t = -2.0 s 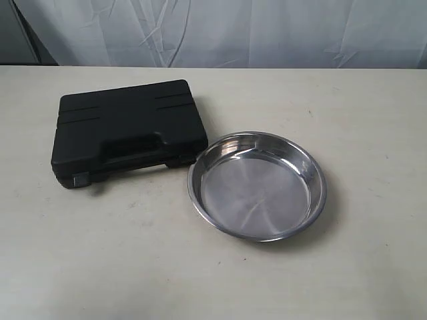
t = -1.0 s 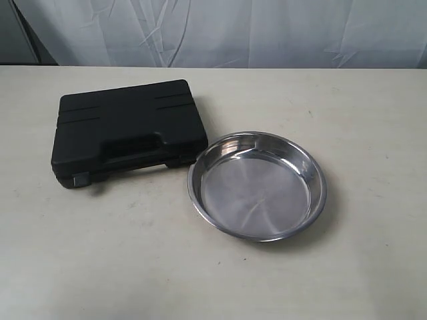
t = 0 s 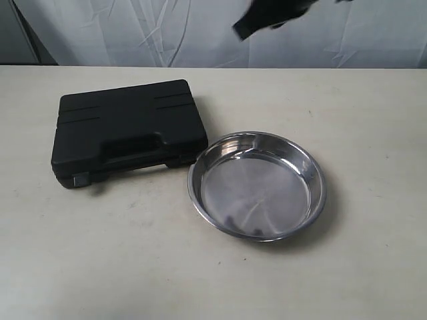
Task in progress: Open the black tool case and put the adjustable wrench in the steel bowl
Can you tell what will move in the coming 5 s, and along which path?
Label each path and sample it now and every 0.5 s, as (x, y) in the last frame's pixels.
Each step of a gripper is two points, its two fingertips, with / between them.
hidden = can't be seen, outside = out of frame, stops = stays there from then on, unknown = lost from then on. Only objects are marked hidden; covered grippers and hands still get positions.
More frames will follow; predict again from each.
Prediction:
black tool case: (129, 133) (129, 133) (129, 133) (129, 133) (123, 133) (114, 135) stops
robot's right gripper: (245, 23)/(248, 20) (152, 136)/(152, 112) (138, 155)/(136, 131) (140, 163)/(138, 144) (137, 160)/(136, 151) (108, 133)/(109, 125) (113, 142)/(113, 142) (118, 172)/(120, 151) (116, 171)/(118, 151) (118, 178)/(121, 158) (118, 178)/(121, 158)

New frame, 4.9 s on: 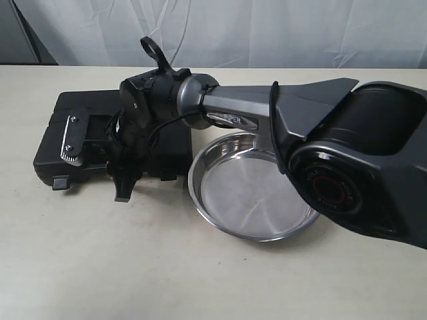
robot's right gripper: (118, 178)/(121, 158) (118, 178)/(121, 158) (117, 175)/(119, 155) (116, 169)/(117, 160) (115, 172)/(117, 154) (114, 173)/(117, 152) (117, 176)/(119, 155) (118, 172)/(119, 161) (117, 176)/(118, 165) (110, 171)/(111, 161) (108, 177)/(110, 167)

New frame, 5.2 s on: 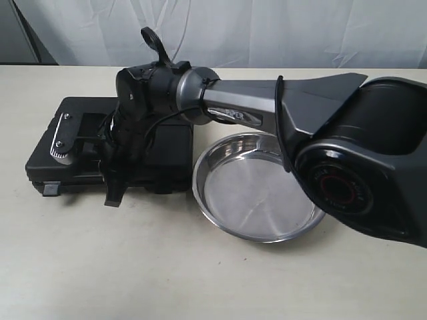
black tool case: (111, 145) (110, 144) (106, 143) (103, 138) (102, 131) (102, 126) (102, 121) (101, 119) (101, 118) (101, 119) (101, 123)
adjustable wrench with black handle: hidden hidden hidden (123, 144) (123, 142) (123, 139) (123, 135) (123, 134) (123, 135) stops
robot's right gripper: (109, 181)/(111, 171) (106, 177)/(108, 167) (90, 134)/(91, 123) (88, 117)/(87, 106) (91, 81)/(90, 71) (89, 70)/(88, 61) (90, 63)/(89, 54) (89, 60)/(88, 50) (89, 58)/(87, 48) (88, 61)/(86, 51) (87, 63)/(86, 53)

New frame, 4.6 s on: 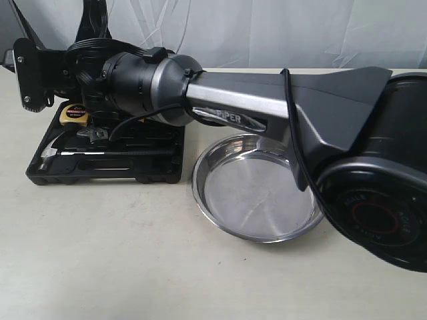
black tool case: (101, 119) (101, 123) (100, 127) (101, 127) (109, 118) (129, 111) (145, 108) (160, 106) (169, 106) (174, 114) (177, 121)
round steel bowl: (262, 187) (262, 187) (262, 187) (262, 187) (262, 187) (262, 187) (264, 188) (269, 189) stops
adjustable wrench with black handle: (123, 136) (122, 138) (121, 140) (122, 143) (127, 146) (143, 143) (154, 141) (166, 138) (171, 137) stops
robot's right gripper: (87, 62)/(86, 52) (87, 63)/(86, 53) (82, 71)/(81, 61) (85, 84)/(83, 74) (99, 47)/(98, 35) (124, 32)/(123, 21) (144, 25)/(145, 14) (164, 22)/(167, 12) (189, 10)/(189, 10) (233, 34)/(233, 34) (231, 69)/(231, 69)

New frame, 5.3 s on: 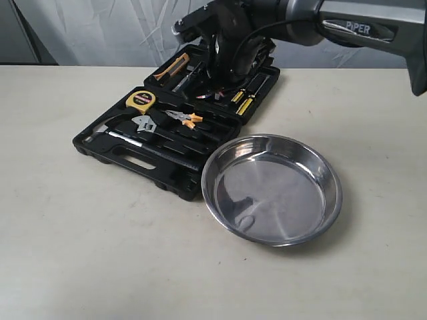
robot's right gripper: (224, 90)/(224, 90) (250, 54)/(250, 54) (195, 94)/(195, 94) (198, 120)/(198, 120) (178, 71)/(178, 71) (193, 119)/(193, 119) (250, 95)/(250, 95) (221, 128)/(221, 128) (169, 106)/(169, 106) (187, 113)/(187, 113) (150, 129)/(164, 116)

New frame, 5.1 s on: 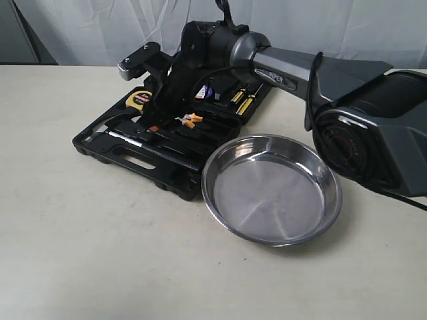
adjustable wrench with black handle: (171, 137) (171, 137) (171, 137) (171, 132) (166, 103) (208, 109) (258, 153) (283, 158) (282, 187) (279, 193) (278, 193)
robot's right gripper: (151, 127)/(165, 114) (155, 137)/(169, 124) (159, 138)/(171, 128) (159, 132)/(167, 124) (153, 105)/(162, 97) (187, 95)/(198, 87) (235, 145)/(248, 138) (263, 148)/(276, 142) (264, 179)/(276, 174) (258, 169)/(276, 162) (316, 143)/(317, 143)

